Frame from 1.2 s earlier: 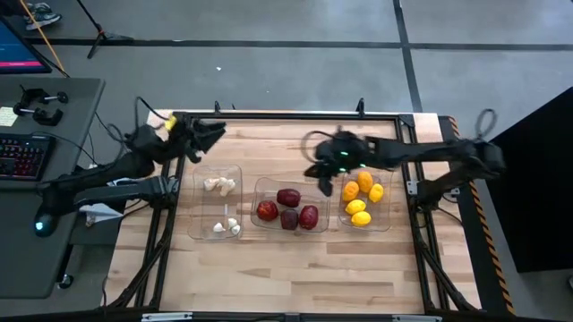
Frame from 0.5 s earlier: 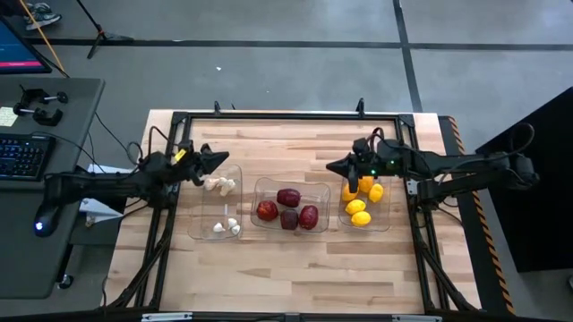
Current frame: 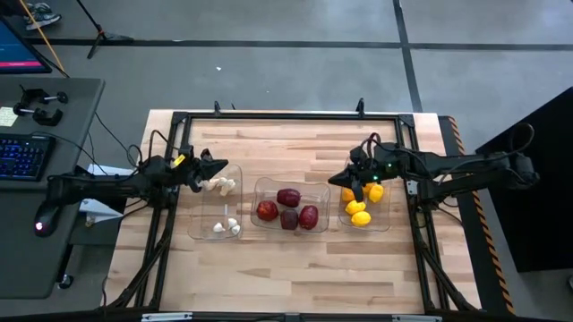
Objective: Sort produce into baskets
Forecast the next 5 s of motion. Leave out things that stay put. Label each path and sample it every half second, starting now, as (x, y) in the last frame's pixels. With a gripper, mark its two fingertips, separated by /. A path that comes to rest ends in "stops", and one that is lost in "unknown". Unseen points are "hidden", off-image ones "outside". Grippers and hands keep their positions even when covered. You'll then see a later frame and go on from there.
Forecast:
robot's left gripper: (229, 163)/(229, 163) (229, 170)/(229, 170) (230, 171)/(230, 171) (222, 169)/(222, 169) (223, 174)/(223, 174) (226, 176)/(226, 176) stops
robot's right gripper: (328, 180)/(328, 180) (349, 181)/(349, 181) (356, 188)/(356, 188) (358, 192)/(358, 192) (354, 197)/(354, 197) (355, 201)/(355, 201) (363, 191)/(363, 191) stops

